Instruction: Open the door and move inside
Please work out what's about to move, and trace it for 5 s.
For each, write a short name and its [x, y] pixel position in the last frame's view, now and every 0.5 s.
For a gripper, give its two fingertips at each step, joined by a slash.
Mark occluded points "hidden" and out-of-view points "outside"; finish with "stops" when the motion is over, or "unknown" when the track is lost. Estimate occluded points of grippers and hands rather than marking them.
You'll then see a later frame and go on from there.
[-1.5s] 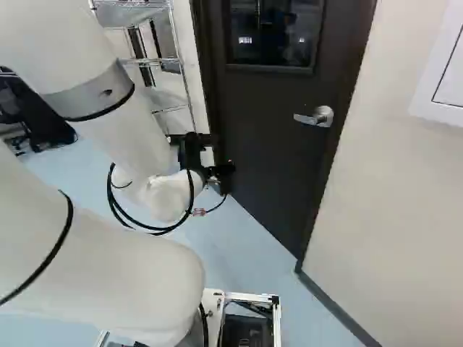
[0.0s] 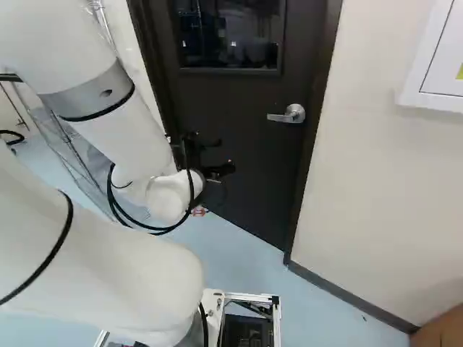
dark door with window and lever handle: [235, 111] [210, 111] [184, 112] [173, 112] [180, 112] stops
black robot gripper: [228, 166]/[234, 167] [228, 166]/[234, 167] [228, 166]/[234, 167] [228, 166]/[234, 167] [228, 166]/[234, 167] [228, 165]/[235, 166] [229, 163]/[236, 164] [230, 158]/[236, 159] [231, 150]/[237, 150] [232, 139]/[239, 140] [234, 129]/[240, 129]

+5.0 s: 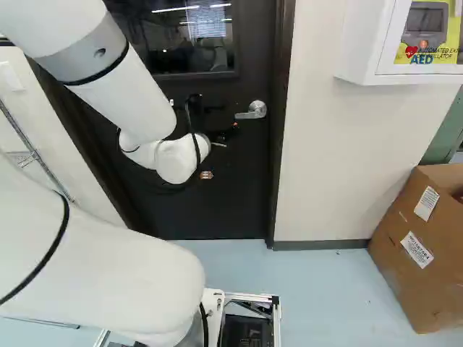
black robot gripper: [234, 129]/[240, 129] [236, 118]/[243, 119] [239, 108]/[245, 108] [241, 100]/[247, 101] [243, 98]/[249, 99] [243, 100]/[249, 101] [242, 102]/[249, 103] [242, 107]/[248, 108] [242, 114]/[249, 115] [245, 124]/[251, 125] [247, 131]/[253, 132]

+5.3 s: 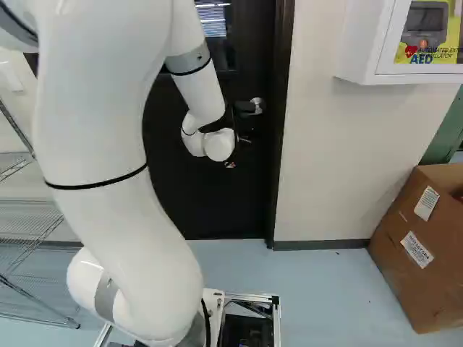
dark door with window and lever handle: [179, 111] [179, 111] [178, 110] [177, 109] [175, 107] [173, 106] stops
black robot gripper: [248, 131]/[254, 132] [249, 130]/[255, 132] [247, 129]/[253, 130] [247, 126]/[252, 127] [246, 123]/[251, 124] [246, 121]/[251, 122] [246, 120]/[250, 122] [245, 120]/[250, 121] [244, 120]/[249, 122] [243, 124]/[248, 126] [241, 129]/[246, 131]

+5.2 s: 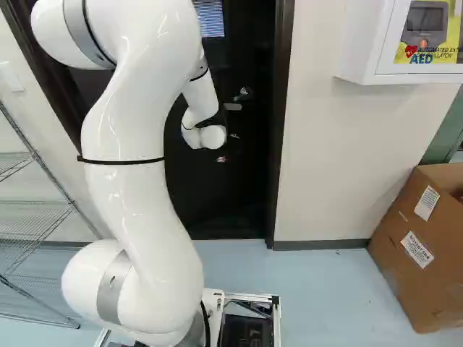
dark door with window and lever handle: [171, 105] [171, 105] [171, 105] [171, 105] [171, 105] [170, 105] [169, 106] [168, 109] [170, 112] [172, 115] [175, 117]
black robot gripper: [240, 132]/[246, 133] [243, 137]/[249, 139] [246, 143]/[252, 144] [248, 149]/[254, 150] [250, 154]/[255, 155] stops

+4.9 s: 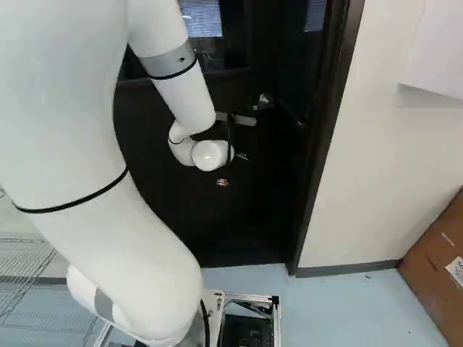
dark door with window and lever handle: [174, 117] [176, 118] [176, 118] [176, 118] [176, 118] [176, 118] [175, 117] [171, 116] [166, 115] [162, 114] [157, 114]
black robot gripper: [250, 154]/[255, 155] [250, 154]/[255, 155] [250, 154]/[255, 155] [249, 152]/[255, 153] [248, 150]/[254, 151] [244, 149]/[250, 151] [236, 148]/[242, 149] [228, 147]/[233, 148] [219, 146]/[225, 147] [210, 145]/[216, 147] [203, 145]/[208, 146]

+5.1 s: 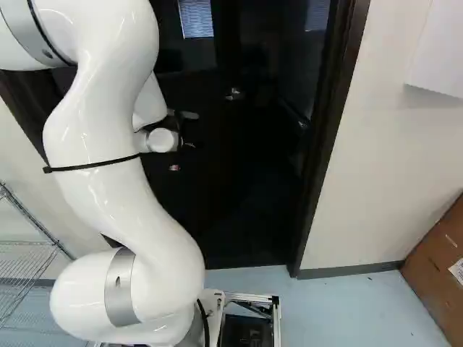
dark door with window and lever handle: [156, 114] [148, 113] [138, 112] [129, 111] [122, 111] [115, 111] [109, 111] stops
black robot gripper: [201, 145]/[207, 146] [193, 144]/[199, 145] [185, 143]/[191, 145] [178, 143]/[184, 144] [174, 142]/[180, 144] [172, 142]/[178, 143] [174, 142]/[180, 143] [182, 143]/[188, 144] [190, 143]/[196, 145] [197, 145]/[203, 147] [203, 149]/[209, 150]

